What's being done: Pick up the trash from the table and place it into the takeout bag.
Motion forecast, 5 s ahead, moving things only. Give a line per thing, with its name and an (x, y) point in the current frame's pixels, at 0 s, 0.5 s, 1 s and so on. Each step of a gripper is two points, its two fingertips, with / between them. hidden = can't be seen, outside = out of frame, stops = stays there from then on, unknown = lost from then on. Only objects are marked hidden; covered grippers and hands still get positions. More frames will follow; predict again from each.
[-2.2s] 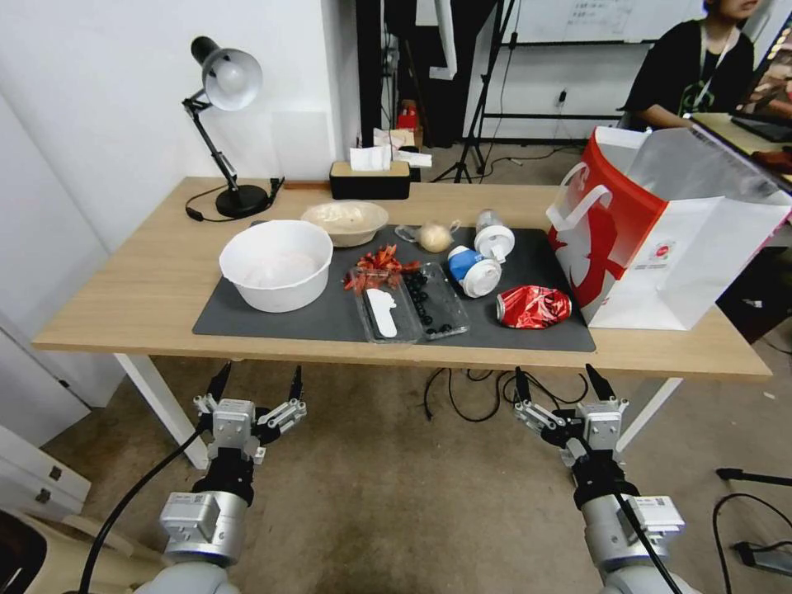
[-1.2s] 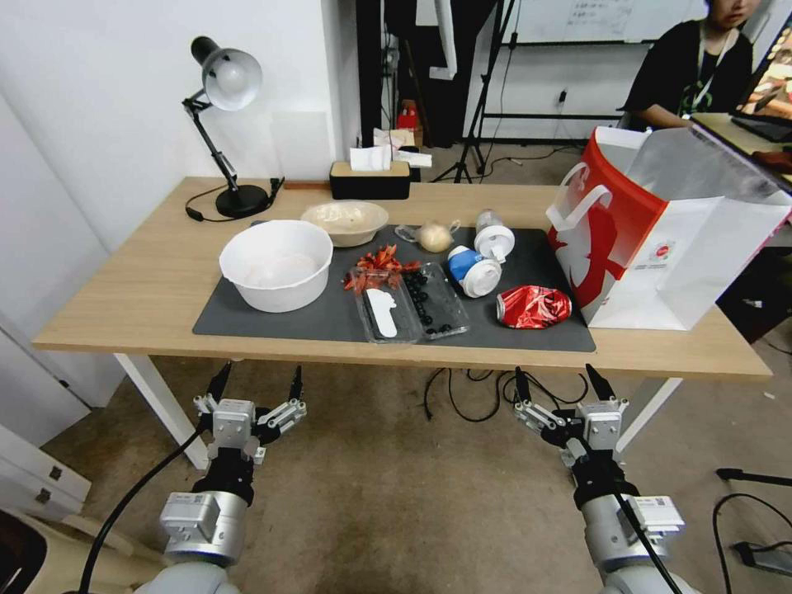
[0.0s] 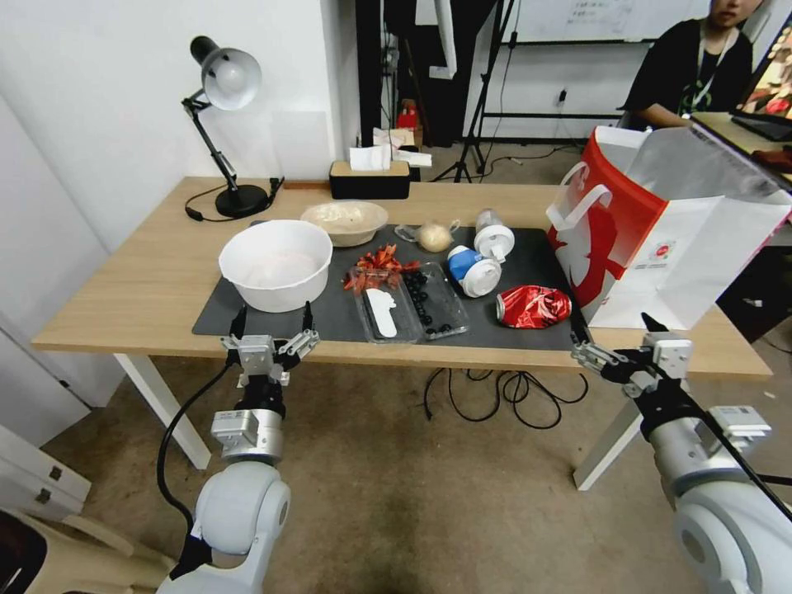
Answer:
crushed red soda can: (533, 307) (533, 307) (533, 307) (533, 307) (533, 307) (533, 307) (533, 307) (533, 307) (531, 304) (530, 305) (562, 259)
robot's left gripper: (245, 306)/(306, 302) (240, 309)/(301, 305) (262, 302)/(321, 300) (267, 306)/(326, 303) (263, 311)/(322, 310) (267, 312)/(327, 311) (253, 313)/(313, 311) (256, 313)/(315, 310) (257, 320)/(316, 316) stops
robot's right gripper: (644, 312)/(574, 313) (598, 279)/(539, 306) (608, 271)/(564, 312) (605, 276)/(565, 313) (558, 319)/(511, 323) (578, 291)/(530, 301) (527, 263)/(491, 290) (547, 275)/(520, 307) (543, 287)/(520, 318) (524, 303)/(516, 315) (514, 312)/(513, 313)

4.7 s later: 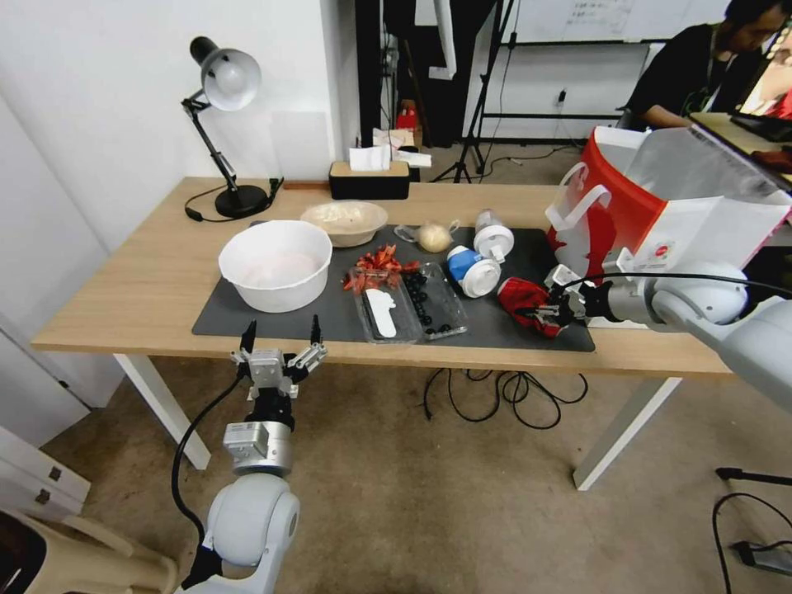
crushed red soda can: (531, 307) (583, 227) (635, 148) (670, 94) (636, 146) hidden hidden hidden hidden hidden hidden
robot's left gripper: (255, 321)/(315, 316) (256, 320)/(315, 316) (269, 318)/(328, 316) (265, 321)/(324, 319) (262, 322)/(322, 319) (264, 322)/(323, 320) (262, 320)/(321, 318) (236, 327)/(298, 322) (240, 329)/(302, 324) (243, 332)/(304, 327) (246, 334)/(307, 328)
robot's right gripper: (523, 305)/(518, 313) (512, 291)/(512, 291) (576, 134)/(575, 134) (671, 94)/(671, 94) (666, 123)/(644, 126) (697, 95)/(641, 106) (705, 7)/(629, 35) (579, 166)/(521, 188) (586, 293)/(526, 311) (568, 347)/(510, 361) (562, 342)/(504, 358)

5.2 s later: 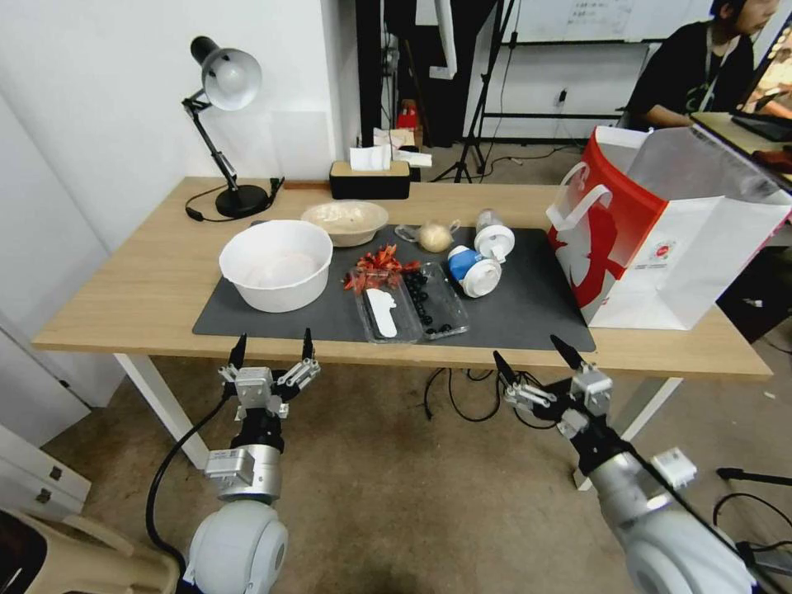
blue and white paper cup: (474, 271) (474, 271) (474, 271) (474, 271) (474, 271) (470, 271) (471, 270) (476, 269) (475, 235) (505, 149) (690, 52)
robot's left gripper: (246, 334)/(307, 329) (254, 339)/(314, 335) (265, 340)/(324, 339) (263, 340)/(321, 338) (260, 341)/(319, 338) (260, 342)/(318, 339) (258, 342)/(316, 338) (261, 342)/(319, 339) stops
robot's right gripper: (552, 334)/(496, 349) (527, 255)/(479, 263) (515, 243)/(473, 241) (510, 231)/(469, 221) (511, 251)/(470, 238) (496, 264)/(457, 250) (485, 270)/(461, 262) (492, 268)/(471, 261) (494, 239)/(473, 234) (519, 106)/(494, 103) (748, 22)/(715, 15)

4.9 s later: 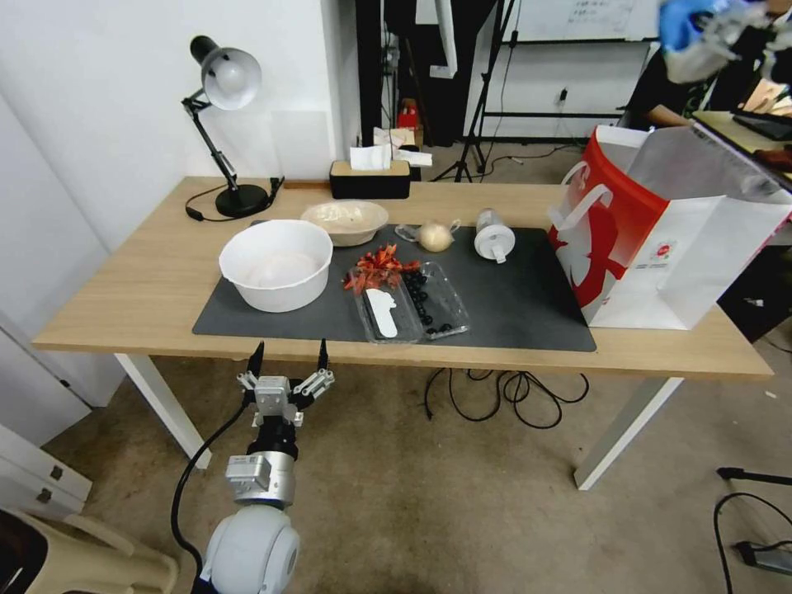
blue and white paper cup: (693, 32) (677, 130) hidden hidden hidden hidden hidden hidden hidden hidden hidden
robot's left gripper: (264, 342)/(323, 340) (262, 344)/(321, 341) (263, 344)/(323, 342) (263, 343)/(322, 341) (262, 342)/(321, 340) (253, 344)/(313, 340) (245, 343)/(305, 338) (246, 343)/(306, 339) (254, 346)/(315, 344) (257, 350)/(317, 348) (249, 350)/(309, 348)
robot's right gripper: (727, 3)/outside (712, 118)/(683, 111) (722, 130)/(666, 116) (736, 82)/(672, 67) (718, 11)/(651, 5) (621, 86)/(556, 96) (576, 210)/(514, 231) (583, 307)/(522, 322) (567, 336)/(511, 346) (559, 339)/(503, 349) (532, 305)/(476, 319)

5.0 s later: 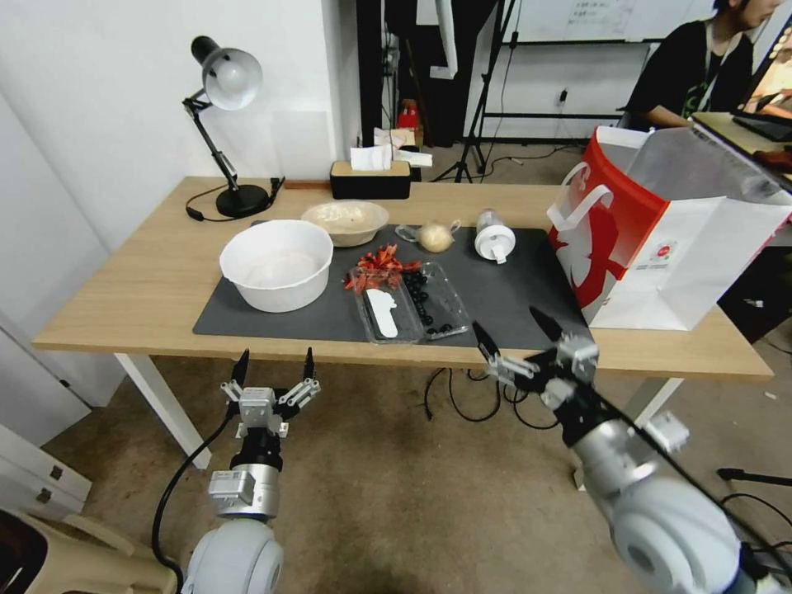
robot's left gripper: (249, 350)/(309, 348) (250, 349)/(311, 348) (259, 348)/(319, 348) (263, 351)/(323, 351) (261, 352)/(320, 352) (262, 349)/(321, 350) (264, 353)/(323, 354) stops
robot's right gripper: (532, 305)/(476, 319) (526, 223)/(473, 234) (521, 211)/(469, 216) (528, 185)/(476, 186) (526, 166)/(474, 167) (537, 175)/(485, 175) (541, 189)/(492, 186) (526, 203)/(479, 200) (522, 189)/(476, 186) (529, 190)/(484, 185) (530, 199)/(486, 195)

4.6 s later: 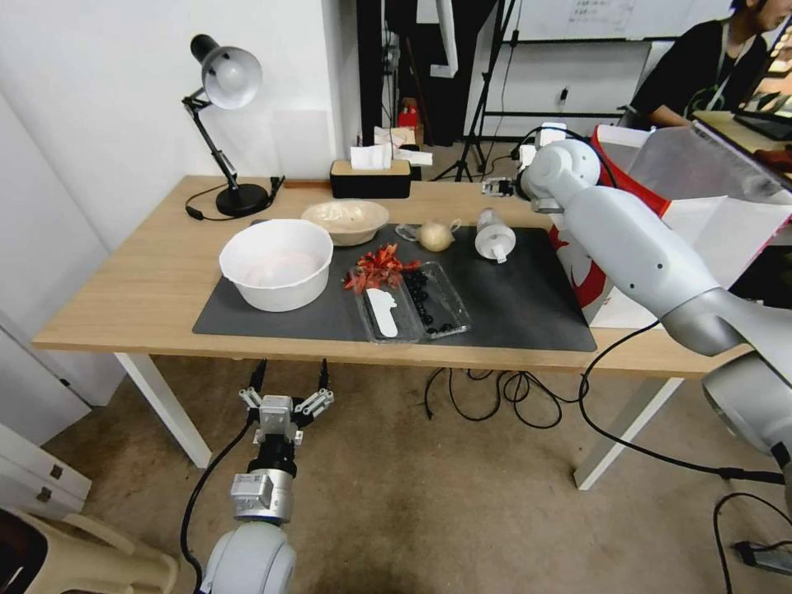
clear plastic cup with white lid: (494, 235) (494, 235) (494, 235) (494, 235) (494, 235) (494, 235) (494, 236) (494, 231) (498, 206) (502, 180) (550, 102)
robot's right gripper: (532, 192)/(487, 187) (529, 202)/(485, 197) (522, 213)/(478, 209) (518, 217)/(475, 214) (517, 224)/(475, 220) (508, 229)/(479, 226) (499, 228)/(485, 227) (495, 226)/(492, 226) (500, 218)/(498, 218) (508, 173)/(506, 173) (530, 59)/(528, 59)

